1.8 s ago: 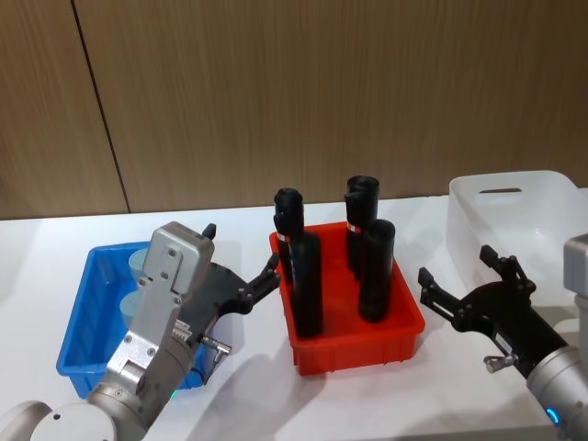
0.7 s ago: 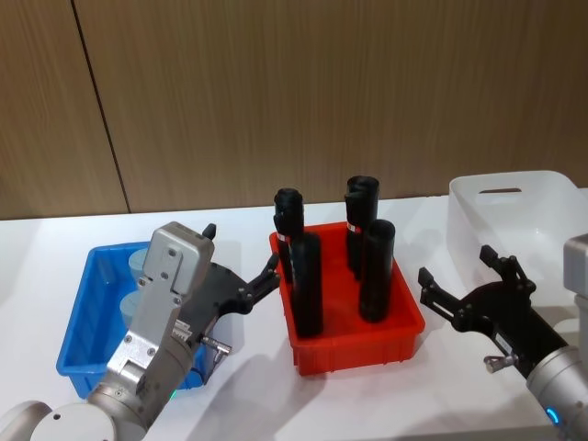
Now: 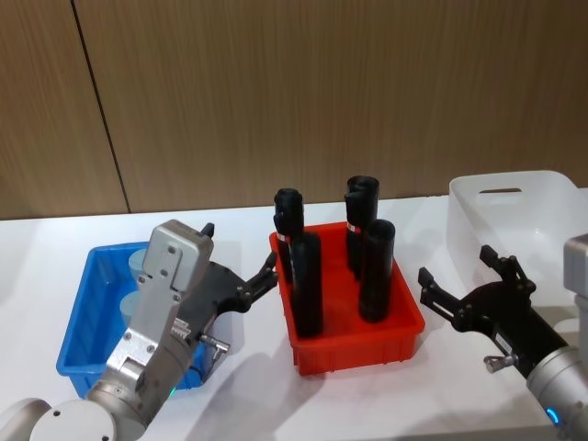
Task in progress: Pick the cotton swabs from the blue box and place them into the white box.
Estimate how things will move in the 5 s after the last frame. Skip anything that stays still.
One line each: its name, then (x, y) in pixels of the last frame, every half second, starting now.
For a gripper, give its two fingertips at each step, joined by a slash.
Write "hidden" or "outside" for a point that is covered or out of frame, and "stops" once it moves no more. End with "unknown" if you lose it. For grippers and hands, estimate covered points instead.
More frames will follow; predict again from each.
cotton swab jar with blue lid: (143, 322) (143, 322) (143, 322) (143, 322) (143, 322) (143, 322) (143, 318) (141, 307) (142, 278) (174, 239) (223, 216)
robot's left gripper: (211, 232)/(270, 259) (184, 238)/(243, 258) (150, 254)/(208, 264) (124, 275)/(180, 277) (111, 291)/(165, 289) (110, 293)/(163, 292) (119, 297)/(170, 297) (130, 296)/(164, 296) (127, 255)/(164, 259) (156, 210)/(193, 218) (208, 185)/(244, 194)

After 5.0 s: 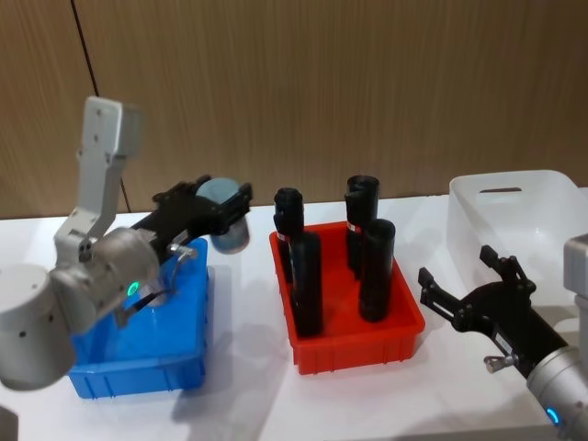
cotton swab jar with blue lid: (223, 216) (279, 203) (293, 201) (306, 198) (315, 196) stops
robot's left gripper: (208, 185)/(244, 194) (265, 170)/(300, 180) (295, 164)/(329, 175) (303, 162)/(337, 173) stops
robot's right gripper: (422, 277)/(481, 256) (422, 277)/(481, 256) (422, 277)/(481, 256) (420, 278)/(478, 255) (406, 275)/(461, 250) (390, 261)/(442, 237) (366, 250)/(417, 227) (344, 244)/(393, 220) (325, 233)/(373, 209) (310, 224)/(358, 200) (298, 221)/(345, 196)

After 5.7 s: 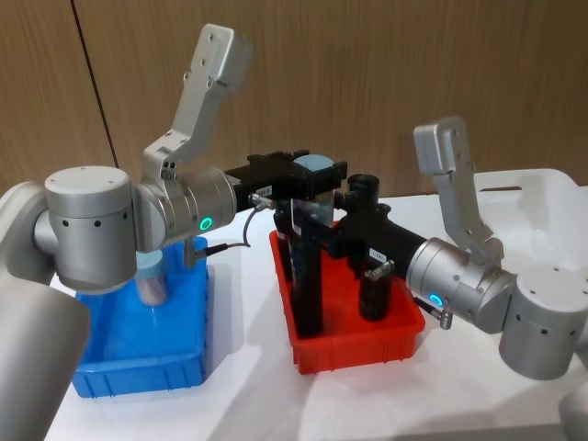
cotton swab jar with blue lid: (313, 196) (310, 193) (312, 191) (340, 194) (399, 186) (465, 178) (506, 206) (531, 257) (556, 309) stops
robot's right gripper: (297, 217)/(327, 201) (294, 215)/(324, 199) (295, 213)/(325, 196) (319, 215)/(350, 200) (380, 203)/(412, 193) (442, 190)/(476, 182) (496, 203)/(530, 196) (521, 226)/(555, 220) (520, 233)/(572, 224) (524, 223)/(577, 214) (537, 199)/outside

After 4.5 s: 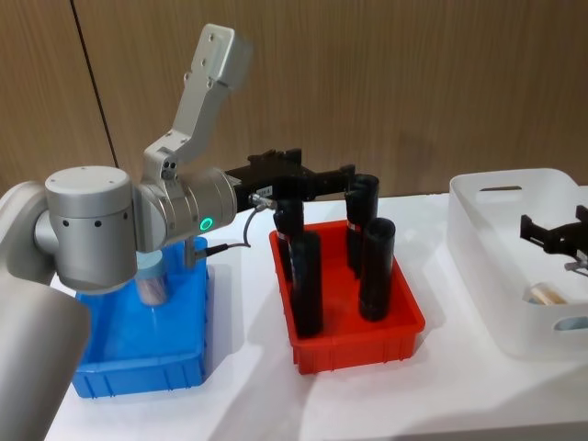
robot's left gripper: (298, 159)/(348, 176) (298, 159)/(348, 176) (298, 159)/(348, 176) (283, 170)/(334, 189) (251, 194)/(304, 217) (227, 215)/(284, 242) (214, 232)/(273, 260) stops
robot's right gripper: (524, 223)/(577, 214) (537, 199)/outside (544, 188)/outside (520, 205)/(580, 192) (459, 248)/(518, 230) (423, 277)/(482, 255) (422, 277)/(481, 256) (422, 277)/(481, 256) (422, 277)/(481, 256) (421, 279)/(476, 256) (403, 279)/(450, 252)

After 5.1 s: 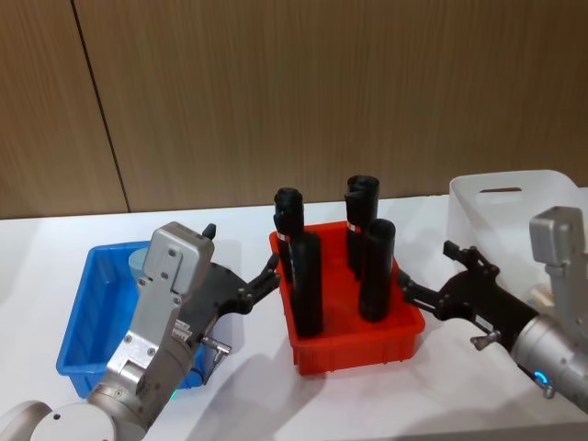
black trash bag roll: (377, 270) (377, 270) (377, 270) (377, 270) (377, 270) (376, 269) (382, 255) (414, 217) (446, 179) (498, 171) (533, 182)
robot's right gripper: (398, 278)/(444, 251) (375, 273)/(416, 246) (363, 264)/(403, 238) (358, 260)/(398, 236) (356, 257)/(395, 234) (358, 250)/(384, 235) (362, 237)/(381, 226) (379, 198)/(396, 189) (431, 153)/(450, 145) (495, 136)/(517, 130) (529, 156)/(551, 150)

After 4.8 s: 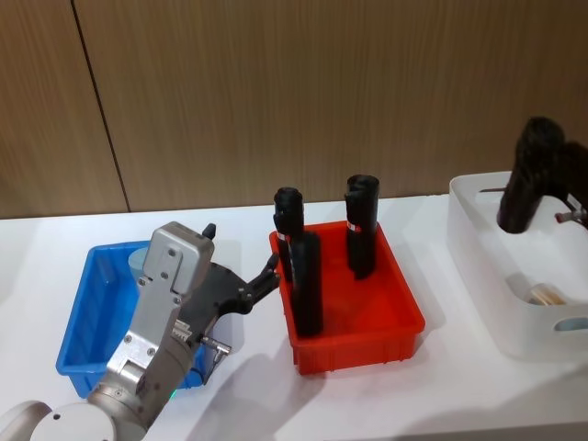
black trash bag roll: (530, 175) (537, 192) (533, 203) (503, 258) (509, 259) (520, 259) stops
robot's right gripper: (522, 148)/(544, 143) (529, 165)/(551, 160) (525, 176)/(546, 171) (510, 182)/(556, 171) (505, 181)/(558, 168) stops

